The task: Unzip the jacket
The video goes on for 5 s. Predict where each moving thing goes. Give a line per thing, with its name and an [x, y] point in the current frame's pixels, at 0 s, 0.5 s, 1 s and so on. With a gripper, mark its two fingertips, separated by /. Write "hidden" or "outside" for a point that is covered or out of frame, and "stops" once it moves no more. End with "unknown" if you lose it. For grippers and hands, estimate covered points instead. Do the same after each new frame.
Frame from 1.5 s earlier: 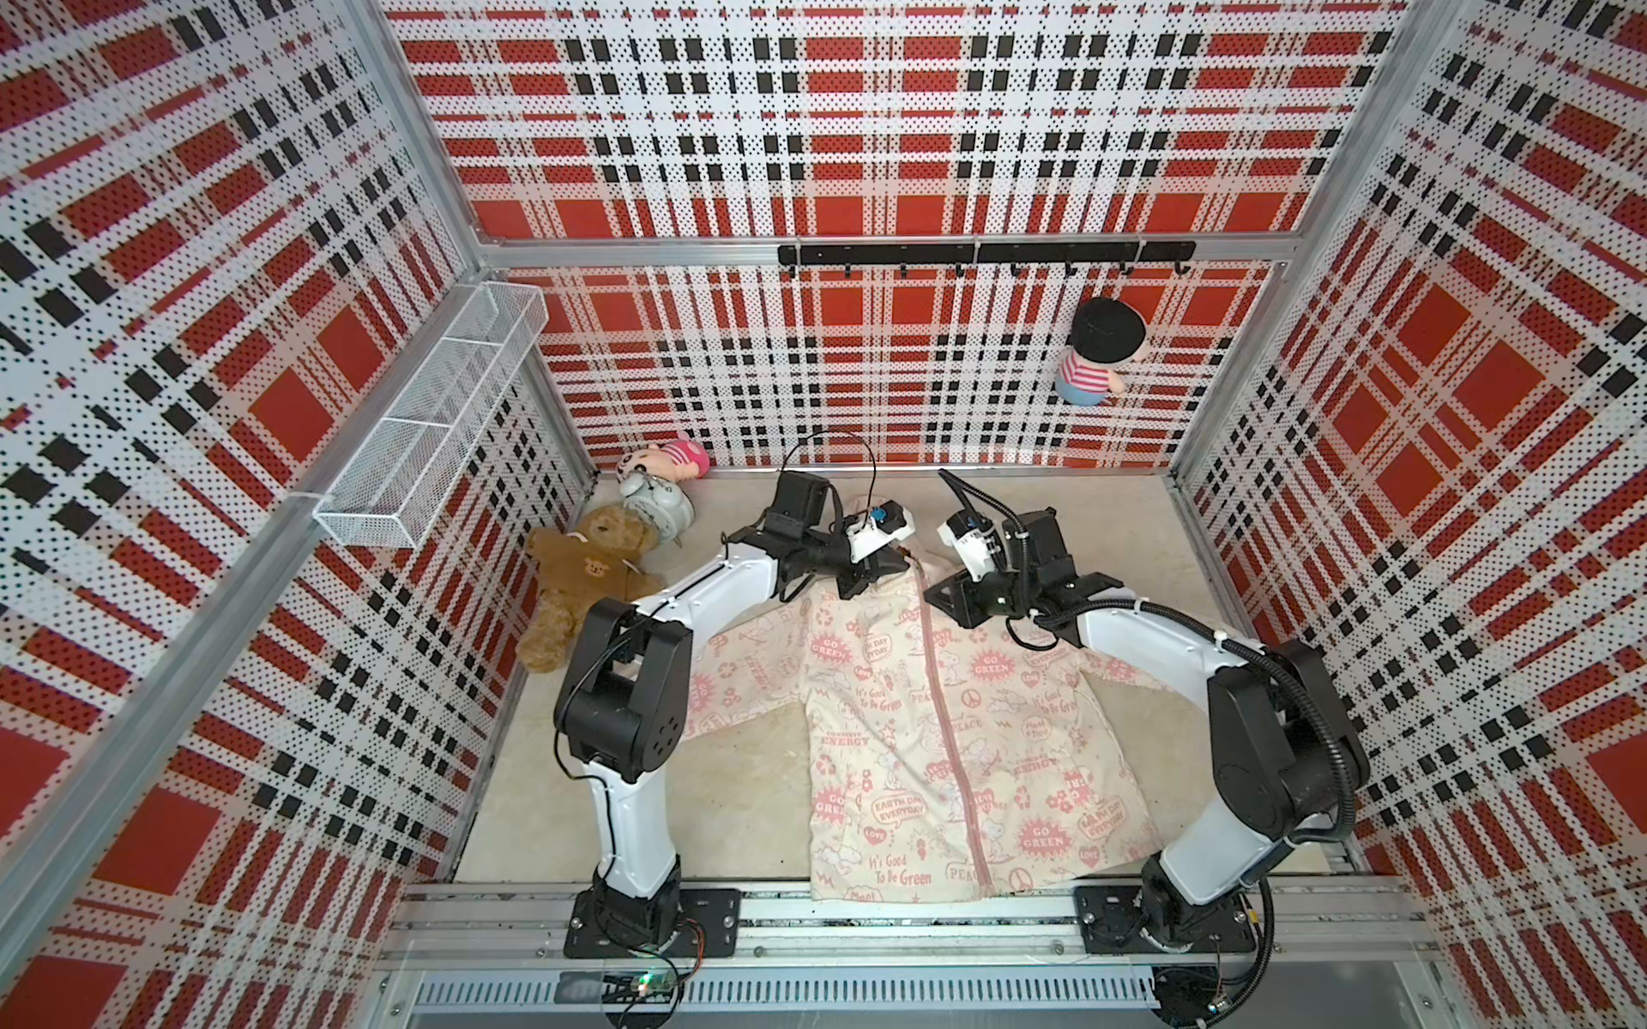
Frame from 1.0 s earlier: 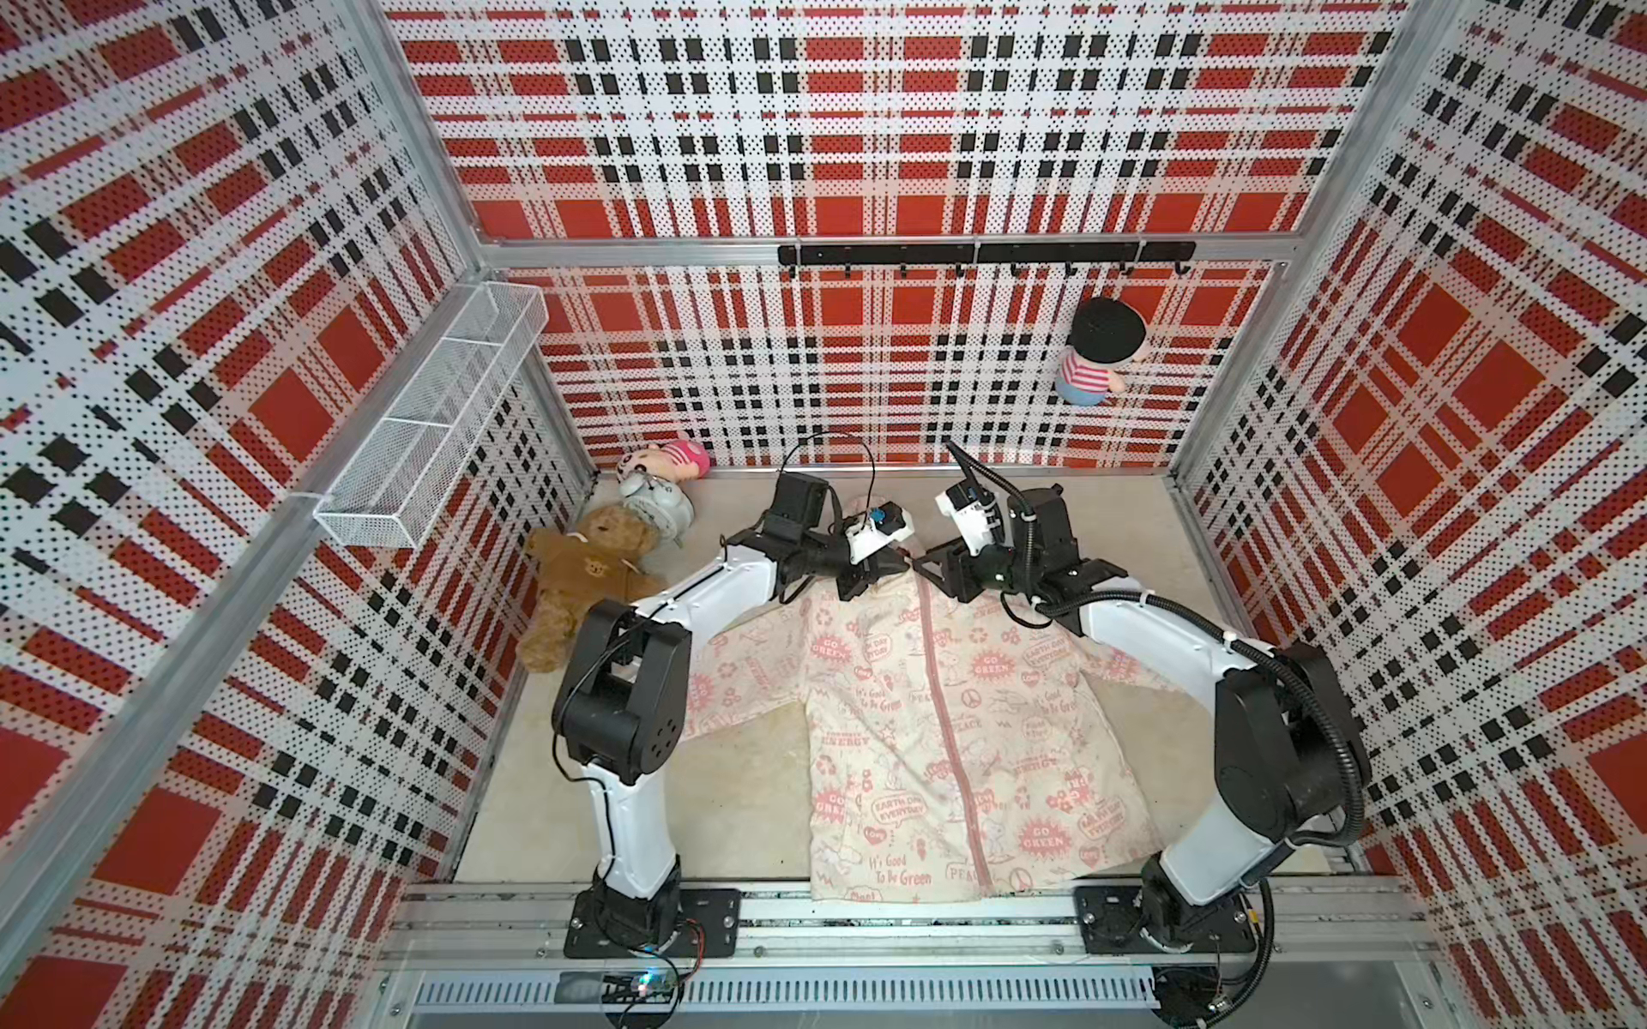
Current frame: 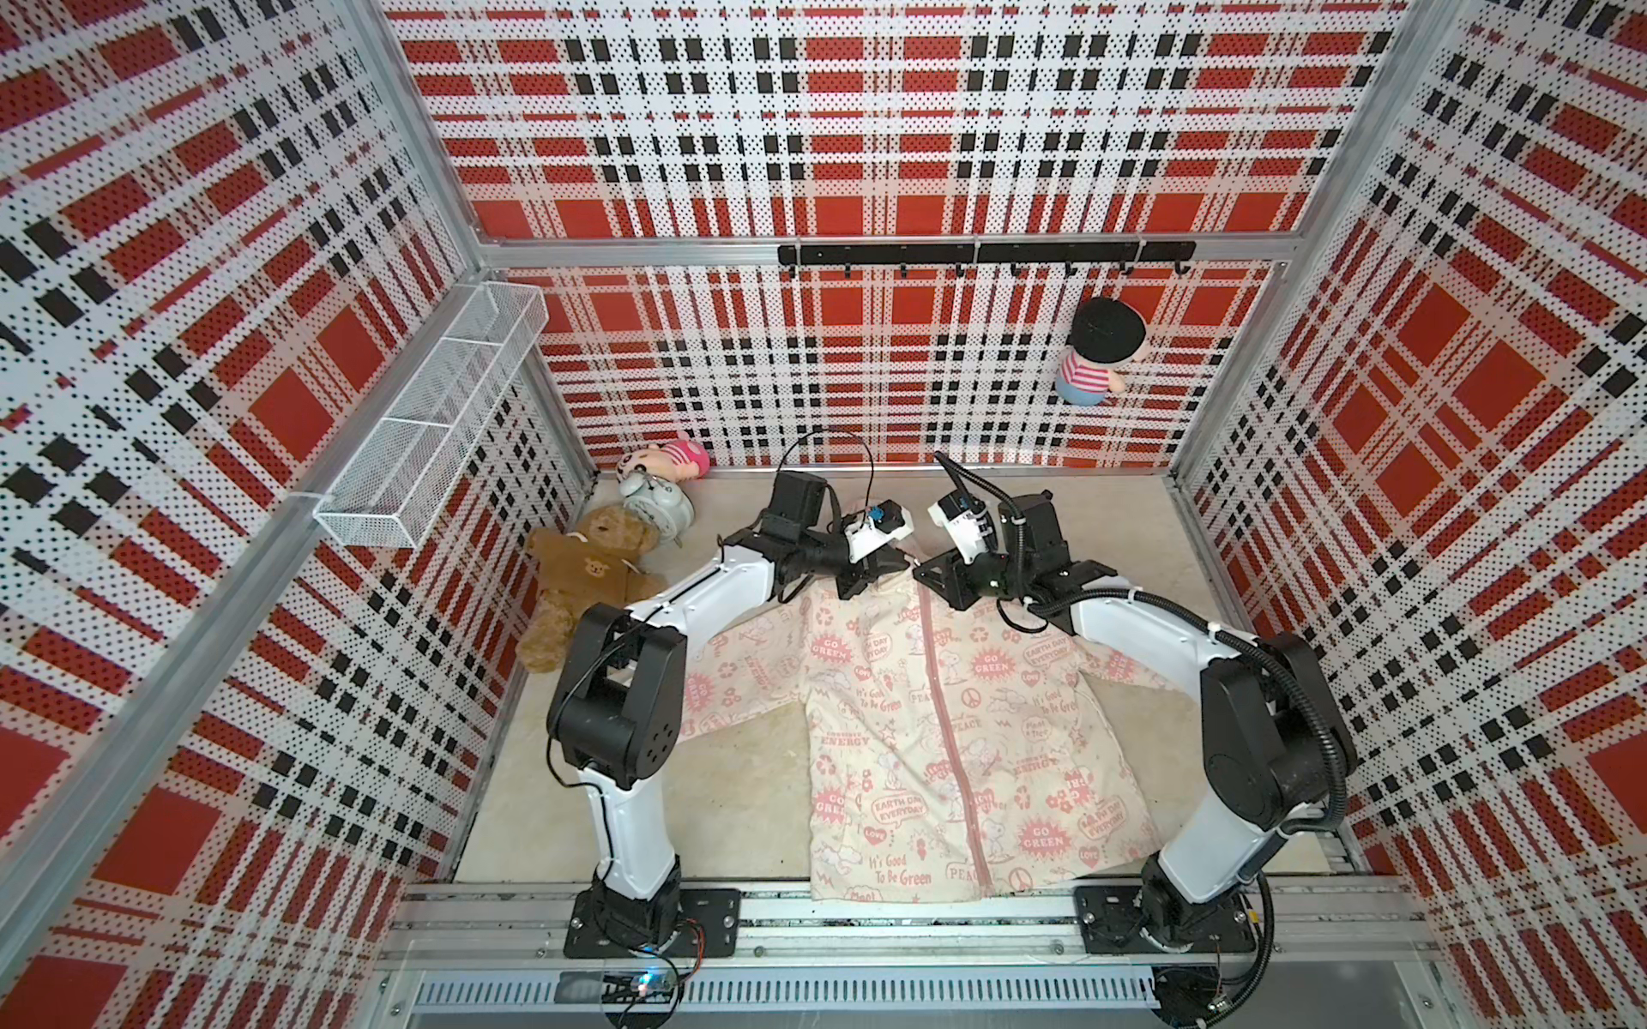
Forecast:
robot's right gripper: [915, 574]/[921, 570] [917, 569]/[920, 567] [921, 571]/[924, 569] [926, 601]/[944, 590] [930, 565]/[948, 554] [926, 546]/[935, 538] [918, 532]/[922, 527] [916, 538]/[919, 534] [914, 554]/[917, 550] [915, 558]/[916, 557] [926, 563]/[927, 562]

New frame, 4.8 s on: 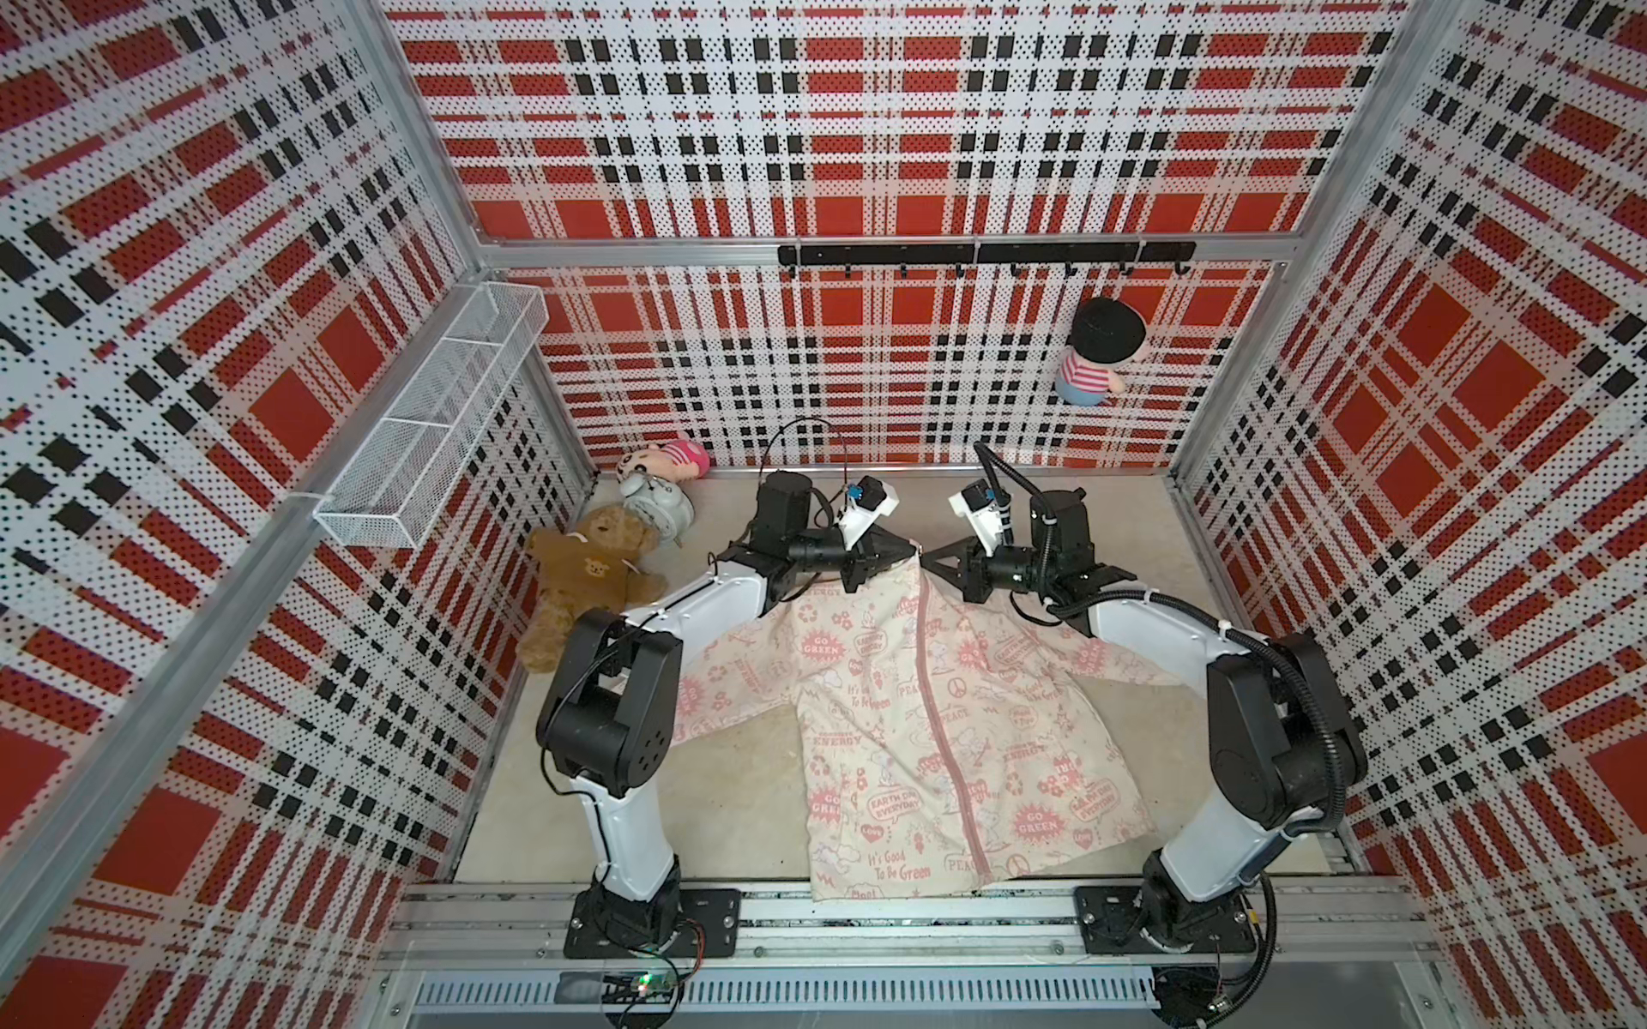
robot's left gripper: [911, 546]/[912, 548] [911, 546]/[911, 548] [914, 553]/[915, 555] [917, 549]/[918, 551] [898, 509]/[908, 527] [898, 449]/[921, 498] [923, 506]/[933, 526] [930, 540]/[937, 561] stops
robot's right gripper: [922, 562]/[923, 562] [931, 562]/[932, 561] [941, 563]/[942, 562] [939, 571]/[940, 570] [954, 543]/[955, 542] [959, 570]/[960, 569] [957, 567]/[959, 566] stops

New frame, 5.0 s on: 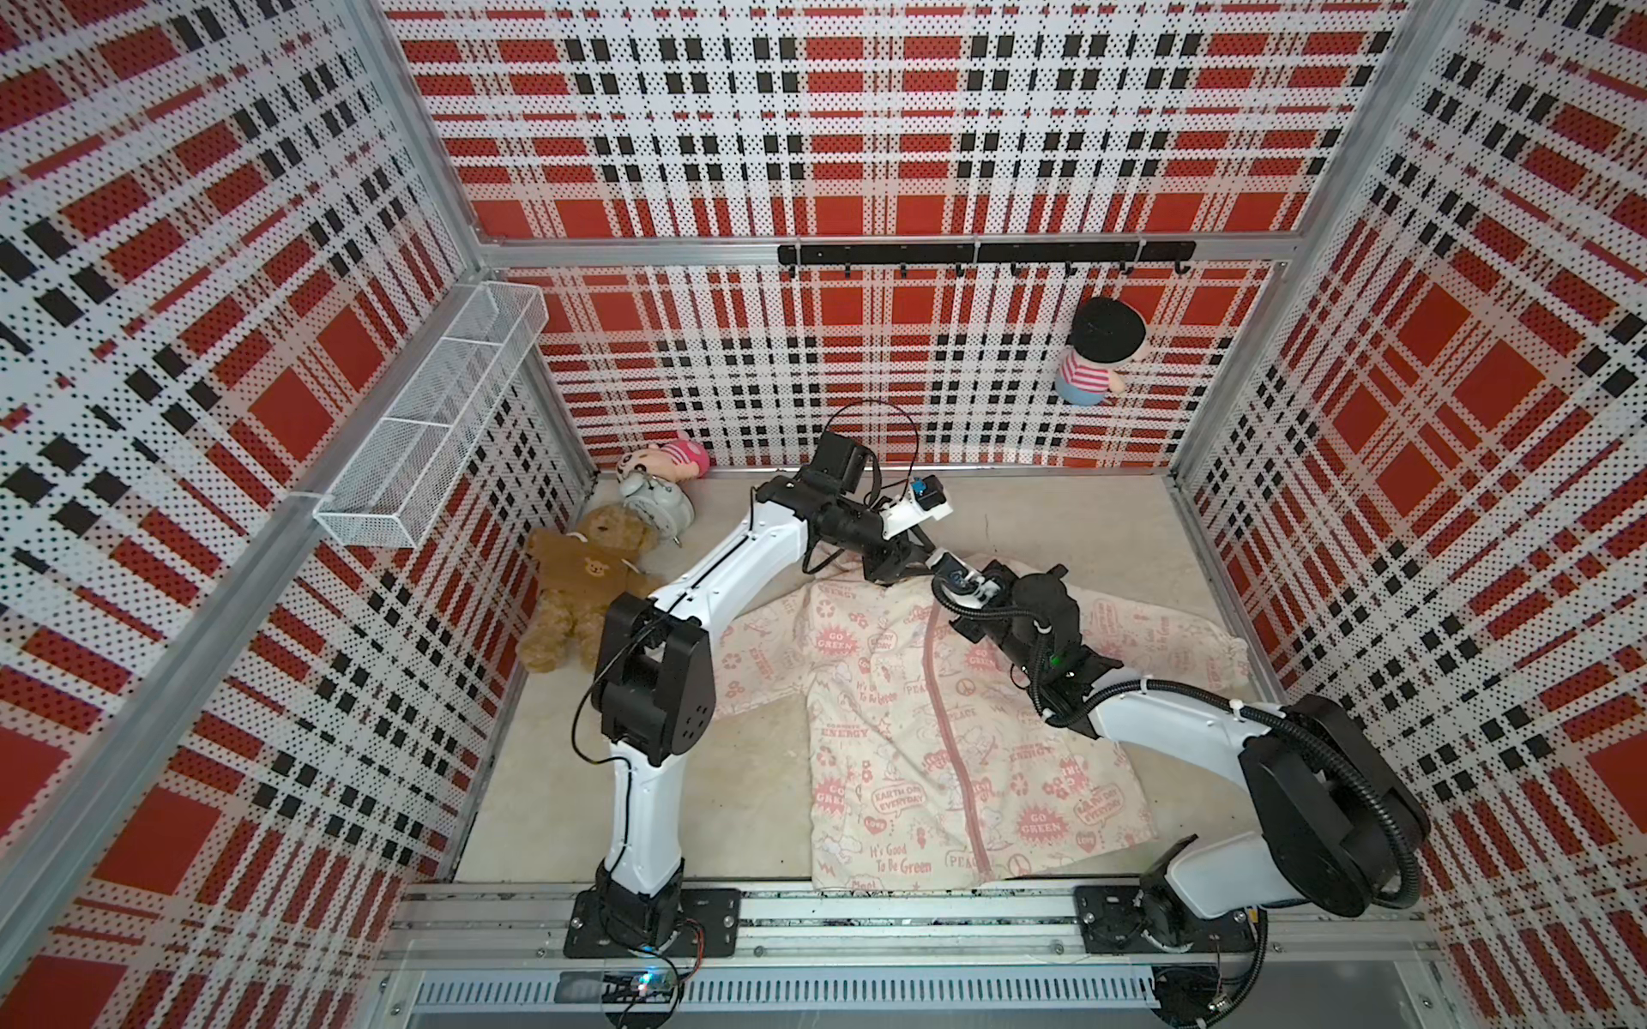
pink and cream printed jacket: [947, 702] [947, 702] [949, 700] [945, 687] [929, 653] [923, 640] [917, 627] stops
robot's left gripper: [935, 551]/[940, 572] [935, 566]/[935, 568] [910, 548]/[911, 550] [897, 518]/[898, 519] [884, 454]/[885, 455] [863, 441]/[865, 442] [839, 434]/[842, 435] [827, 430]/[830, 431] [757, 446]/[819, 465] [831, 589]/[860, 648] [848, 630]/[862, 689]
robot's right gripper: [945, 566]/[946, 565] [945, 571]/[946, 570] [913, 577]/[914, 576] [913, 605]/[914, 604] [909, 636]/[910, 634] [877, 689]/[878, 688] [892, 765]/[893, 763] [907, 802]/[908, 801] [918, 715]/[953, 693] [900, 780]/[930, 747] [879, 758]/[900, 738]

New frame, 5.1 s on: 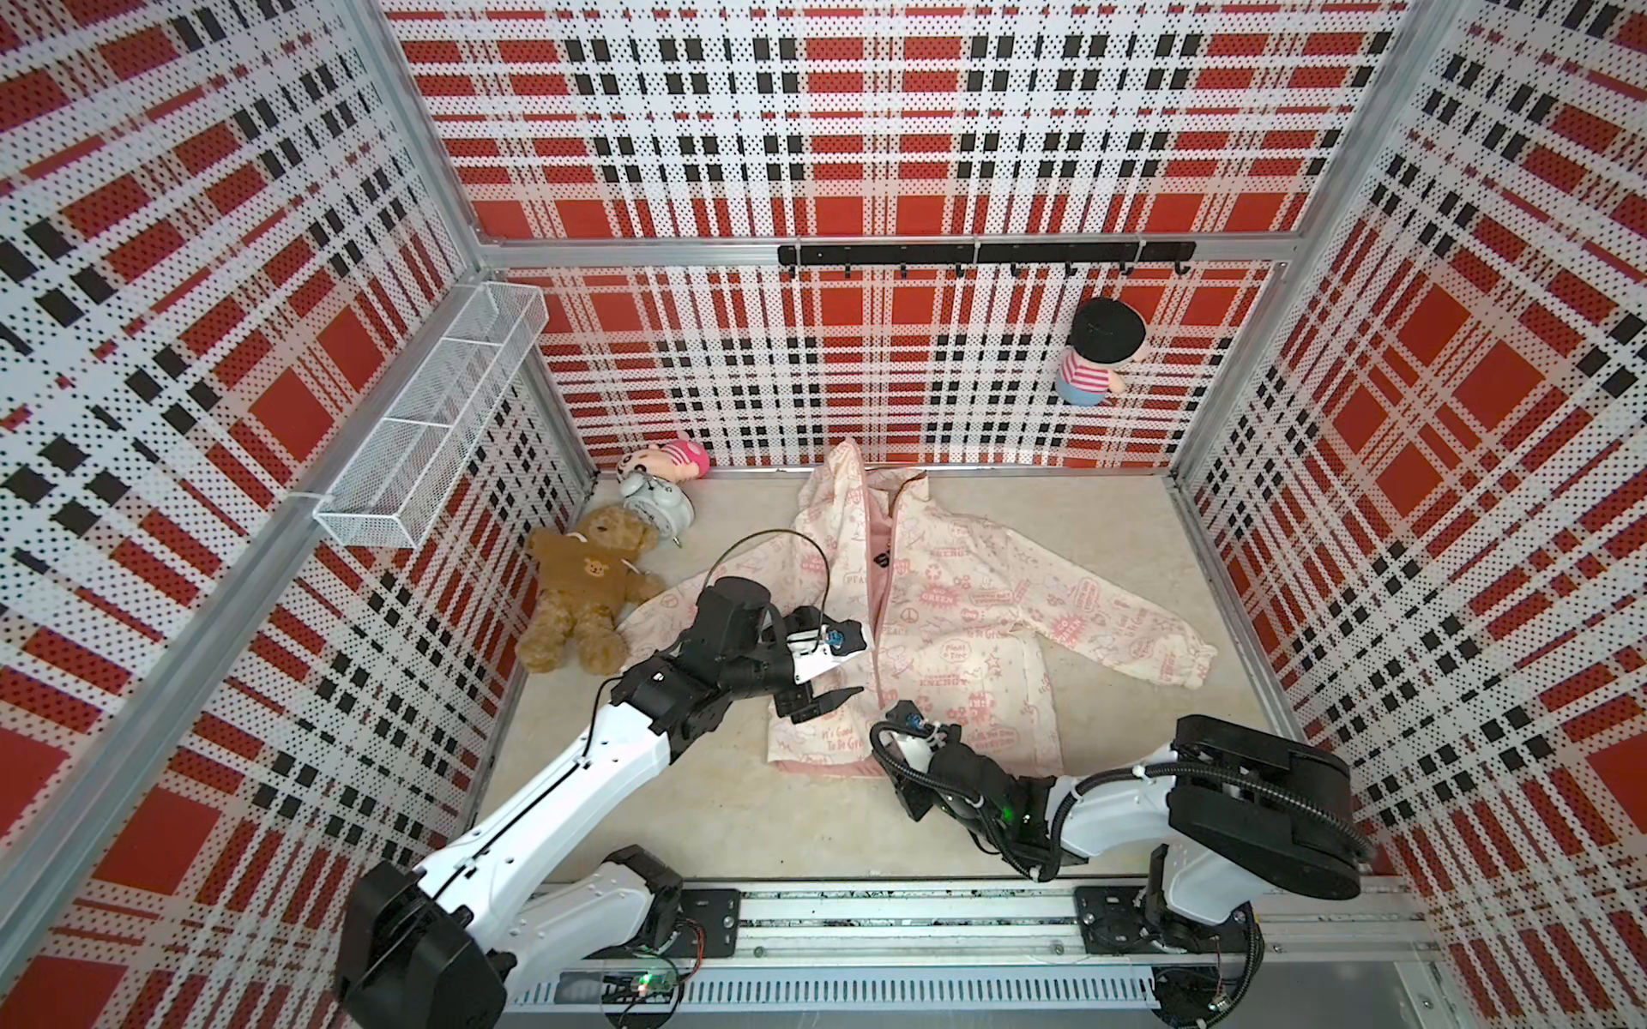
robot's left gripper: [846, 631]/[861, 690] [860, 668]/[870, 723] [869, 670]/[888, 733] [881, 684]/[902, 744] [896, 719]/[905, 783] [906, 736]/[907, 749] [893, 722]/[894, 725] stops
robot's right gripper: [875, 754]/[894, 735] [886, 745]/[900, 733] [912, 743]/[915, 741] [907, 747]/[929, 724] [955, 761]/[978, 739] [961, 756]/[984, 733] [926, 773]/[948, 744] [881, 753]/[902, 720] [892, 744]/[906, 718] [890, 744]/[902, 716] [906, 732]/[920, 703]

